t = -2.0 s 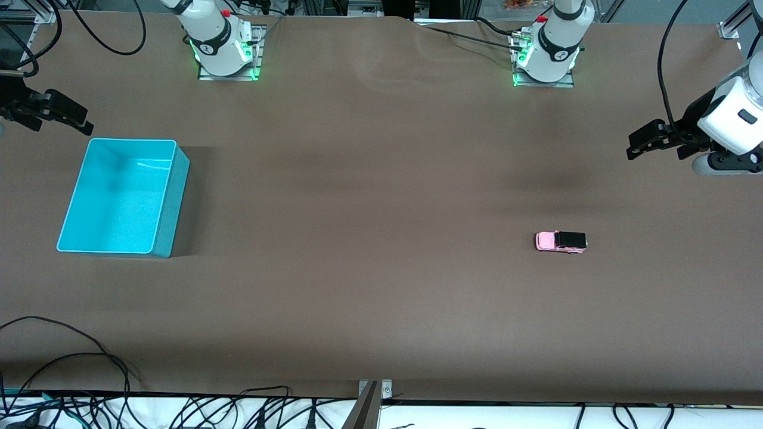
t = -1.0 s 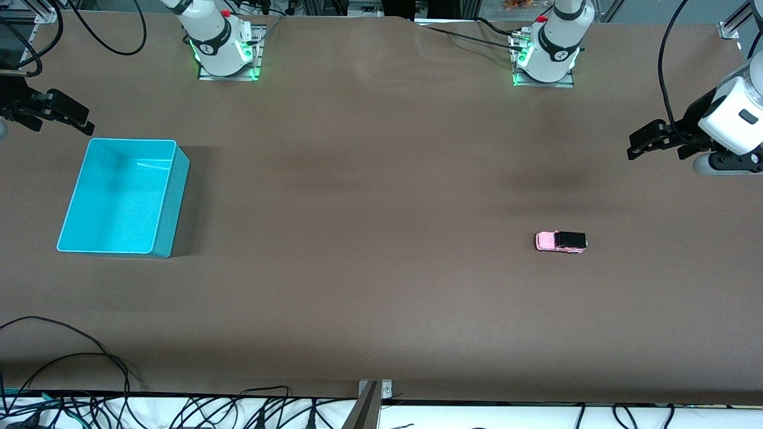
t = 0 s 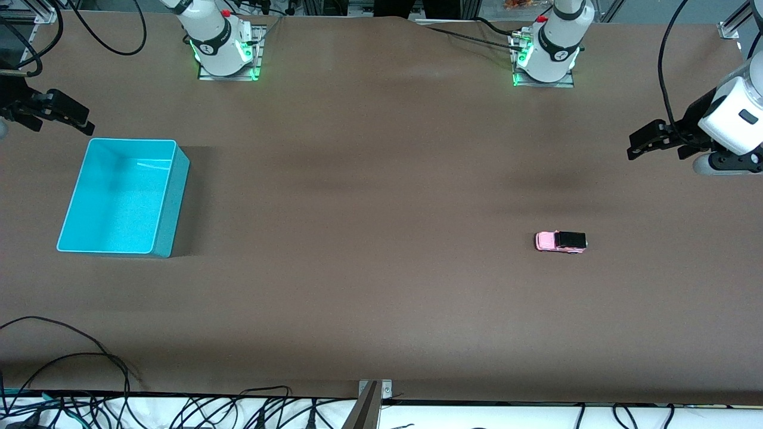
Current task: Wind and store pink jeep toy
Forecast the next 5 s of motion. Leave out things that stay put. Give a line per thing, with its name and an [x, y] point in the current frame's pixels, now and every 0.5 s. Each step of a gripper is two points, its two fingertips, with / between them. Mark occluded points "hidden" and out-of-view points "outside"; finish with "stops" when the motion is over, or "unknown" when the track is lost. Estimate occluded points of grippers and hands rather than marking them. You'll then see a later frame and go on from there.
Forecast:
robot's left gripper: [631, 154]/[678, 154] [631, 154]/[678, 154] [631, 154]/[678, 154] [631, 154]/[678, 154] [631, 155]/[678, 154] [631, 155]/[677, 154] [631, 155]/[677, 154] [631, 155]/[677, 154] [627, 157]/[673, 157] [617, 168]/[660, 164] [600, 197]/[633, 175]

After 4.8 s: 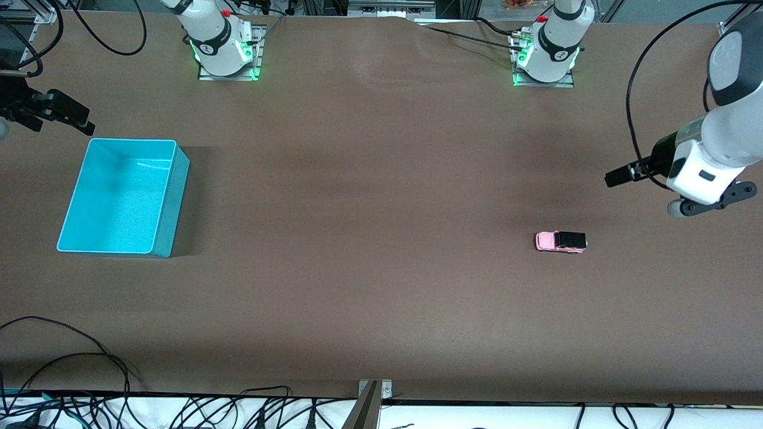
pink toy jeep: [560, 242] [560, 242] [560, 242] [560, 241] [560, 240] [555, 238] [528, 233] [500, 228] [495, 225] [495, 224] [525, 229]
robot's left gripper: [608, 182]/[647, 169] [591, 228]/[610, 195] [576, 255]/[579, 221] [567, 259]/[567, 227] [565, 254]/[565, 223] [566, 247]/[565, 230] [562, 249]/[560, 231] [506, 235]/[505, 218] [494, 229]/[492, 213] [495, 229]/[494, 213] [522, 234]/[521, 218]

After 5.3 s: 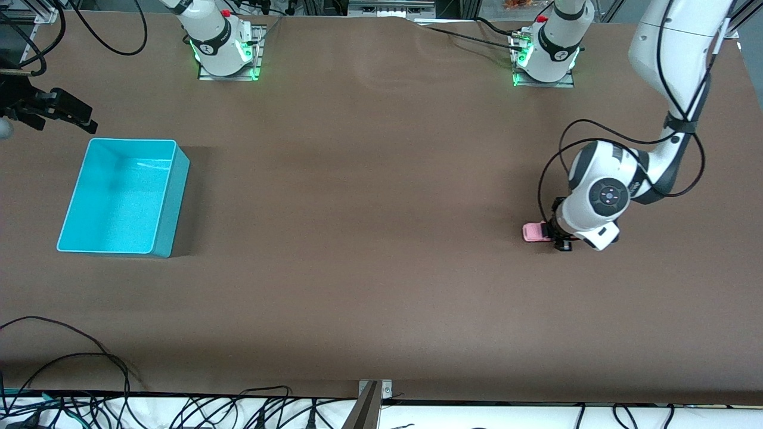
pink toy jeep: [548, 232] [582, 235] [559, 234] [536, 234] [471, 234] [369, 233] [251, 232] [194, 230] stops
robot's left gripper: [553, 239]/[551, 222] [587, 241]/[586, 225] [591, 245]/[590, 223] [617, 244]/[619, 210] [632, 241]/[646, 206] [626, 232]/[665, 213] [633, 212]/[679, 205] [639, 212]/[685, 205] [632, 195]/[679, 188] [632, 174]/[678, 169] [634, 166]/[676, 161]

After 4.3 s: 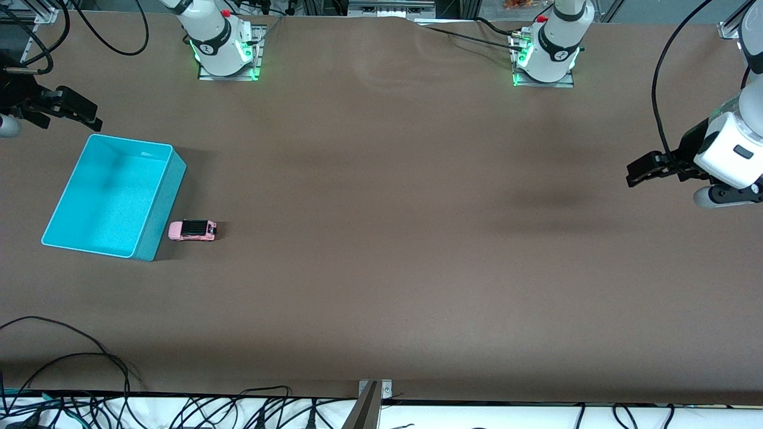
pink toy jeep: [192, 230] [192, 230] [192, 230] [192, 230] [192, 230] [192, 230] [192, 230] [192, 230] [192, 228] [186, 231] [154, 223]
robot's left gripper: [631, 181]/[678, 176] [628, 166]/[670, 161] [634, 166]/[676, 161] stops
robot's right gripper: [49, 124]/[97, 126] [49, 124]/[97, 127] [73, 134]/[115, 147] [121, 175]/[146, 204] [152, 205]/[156, 240] [179, 211]/[177, 244] [197, 214]/[192, 244] [201, 212]/[197, 239] [199, 219]/[197, 236] [197, 220]/[196, 237] [157, 211]/[160, 230]

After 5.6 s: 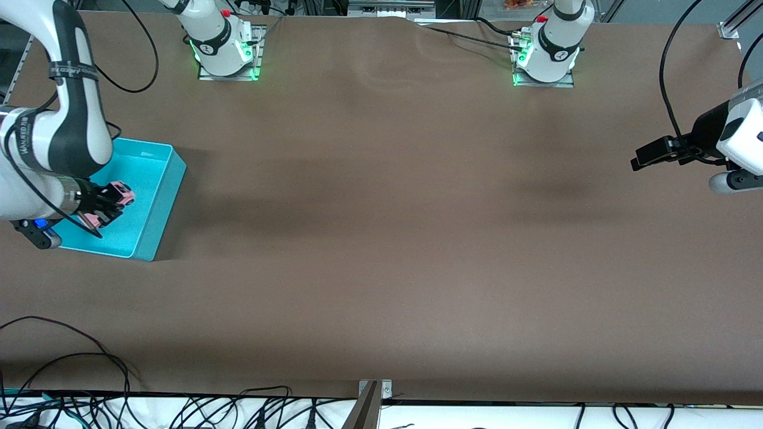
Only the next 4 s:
pink toy jeep: [107, 205] [116, 201] [126, 198] [135, 194] stops
robot's right gripper: [106, 192]/[120, 207] [102, 185]/[117, 196] [132, 184]/[146, 194] [110, 176]/[136, 196] [63, 167]/[93, 191] [46, 165]/[82, 184] [53, 150]/[96, 157] [61, 146]/[104, 151] [61, 146]/[105, 151]

